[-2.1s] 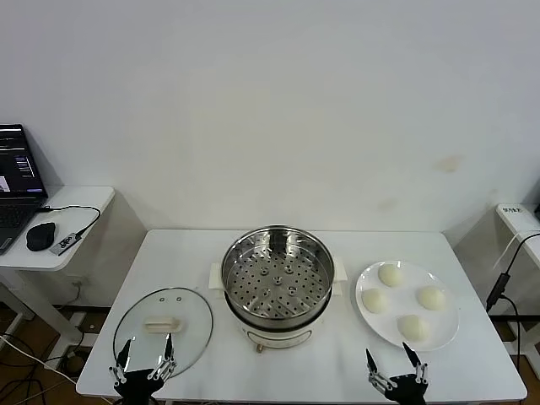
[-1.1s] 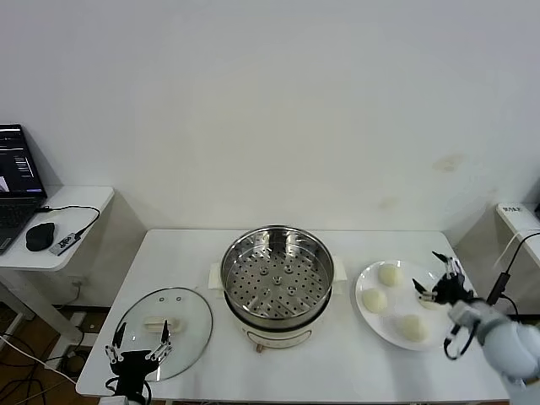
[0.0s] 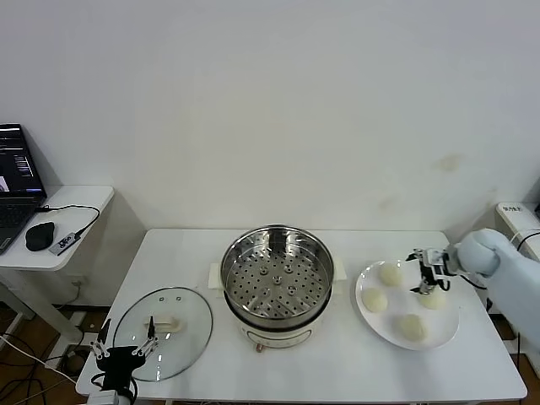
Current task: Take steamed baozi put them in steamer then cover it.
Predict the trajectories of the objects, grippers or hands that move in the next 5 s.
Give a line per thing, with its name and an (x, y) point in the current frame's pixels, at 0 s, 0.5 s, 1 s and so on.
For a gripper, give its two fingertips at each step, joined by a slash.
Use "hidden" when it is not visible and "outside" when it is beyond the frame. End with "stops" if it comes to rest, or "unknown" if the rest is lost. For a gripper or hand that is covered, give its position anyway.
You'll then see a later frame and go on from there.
white baozi: (391, 274) (390, 274) (390, 273) (391, 271) (399, 249) (350, 214) (290, 235) (275, 246) (272, 251) stops
robot's right gripper: (407, 263)/(410, 291) (393, 263)/(397, 290) (393, 266)/(396, 287) (394, 265)/(397, 283) (396, 237)/(400, 258) (341, 206)/(348, 229) (278, 229)/(292, 249) (263, 245)/(282, 257) (266, 250)/(286, 259) (266, 240)/(293, 255) (299, 226)/(322, 252)

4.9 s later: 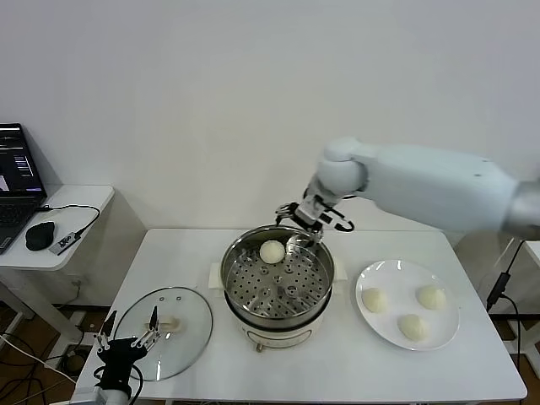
white baozi: (375, 300) (375, 300) (375, 300) (375, 300) (375, 300) (374, 300) (380, 294) (376, 254) (327, 250) (266, 255) (248, 268)
robot's right gripper: (287, 228)/(312, 251) (355, 239)/(368, 271) (387, 273)/(396, 304) (387, 285)/(395, 314) (378, 287)/(384, 314) (375, 292)/(380, 314) (382, 288)/(386, 306) (379, 245)/(383, 265) (310, 223)/(313, 245) (260, 244)/(261, 265) (250, 261)/(251, 282)

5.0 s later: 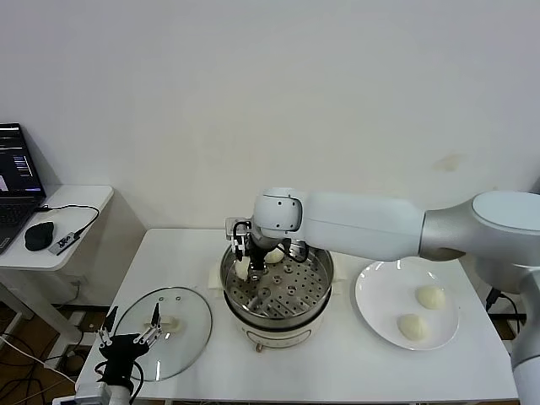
white baozi: (413, 327) (413, 327) (413, 327) (413, 327) (413, 327) (413, 327) (413, 327) (413, 326) (411, 313) (402, 266) (349, 229)
robot's left gripper: (117, 307)/(157, 304) (119, 308)/(159, 305) (122, 306)/(162, 304) (125, 306)/(165, 305) (129, 309)/(169, 309) (124, 311)/(164, 311) (118, 311)/(158, 310) stops
robot's right gripper: (250, 261)/(251, 282) (251, 266)/(253, 289) (256, 253)/(260, 284) (317, 238)/(326, 271) (399, 272)/(410, 306) (426, 307)/(438, 340) (417, 310)/(427, 342) (412, 316)/(420, 342) (411, 310)/(417, 331) (405, 261)/(409, 282) (347, 212)/(352, 235)

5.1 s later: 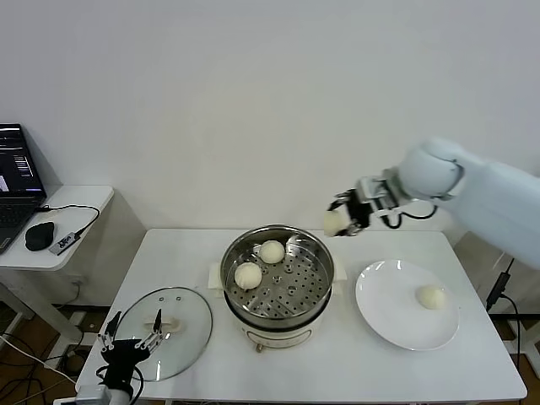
white baozi: (337, 223) (293, 257) (278, 283) (277, 296) (277, 300) stops
robot's left gripper: (120, 312)/(159, 310) (115, 315)/(154, 312) (111, 316)/(151, 311) (110, 318)/(150, 312) (111, 317)/(151, 312) (112, 315)/(151, 310) (116, 309)/(155, 306) (120, 311)/(159, 309) (119, 315)/(158, 313) stops
robot's right gripper: (329, 215)/(336, 238) (283, 251)/(296, 272) (270, 279)/(290, 294) (269, 294)/(291, 304) (264, 292)/(296, 306) (272, 260)/(302, 280) (329, 224)/(347, 254) (400, 242)/(411, 273) (427, 270)/(437, 300) (435, 284)/(444, 313) (433, 289)/(440, 313)

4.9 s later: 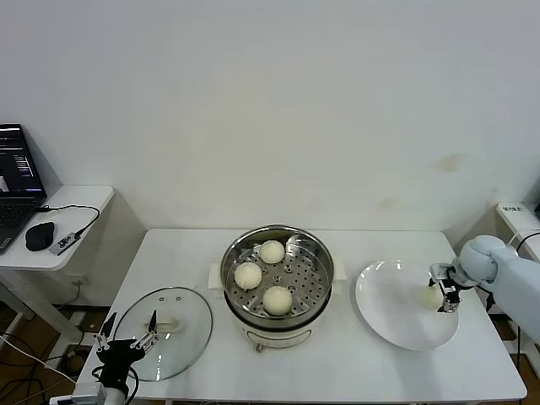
white baozi: (431, 297) (430, 285) (429, 273) (409, 245) (357, 249) (306, 254) (297, 266) (298, 270) stops
robot's right gripper: (433, 289)/(441, 314) (431, 290)/(437, 309) (434, 281)/(438, 298) (410, 239)/(413, 257) (337, 216)/(342, 237) (299, 242)/(303, 263) (301, 259)/(304, 279) (302, 259)/(305, 283) (299, 246)/(301, 279) (297, 231)/(293, 265) (303, 209)/(282, 240)

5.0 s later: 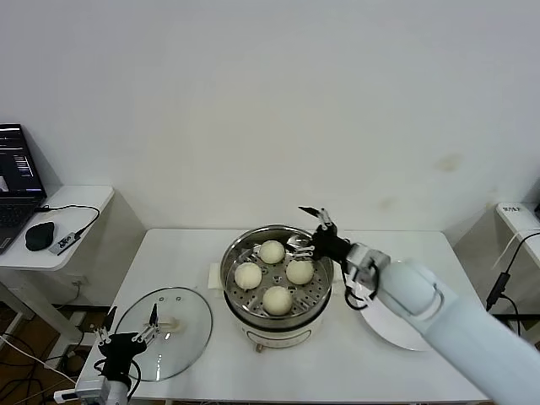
glass lid with cream handle: (163, 333) (163, 333) (163, 333) (163, 333) (163, 333) (163, 333) (161, 334) (151, 325) (134, 295) (175, 269) (226, 255)
robot's left gripper: (116, 308)/(155, 305) (107, 299)/(147, 305) (115, 311)/(139, 329) (143, 311)/(155, 331) (152, 293)/(160, 314) (156, 293)/(161, 307) (161, 302)/(162, 305) (150, 294)/(151, 296) (123, 262)/(125, 264) (163, 234)/(164, 237) (219, 218)/(220, 221)
robot's right gripper: (303, 209)/(282, 240) (378, 218)/(344, 233) (448, 268)/(409, 272) (470, 293)/(429, 293) (472, 305)/(431, 305) (471, 308)/(430, 308) (469, 308)/(428, 308) (466, 303)/(425, 304) (462, 302)/(421, 304) (452, 308)/(413, 311) (438, 312)/(400, 316)

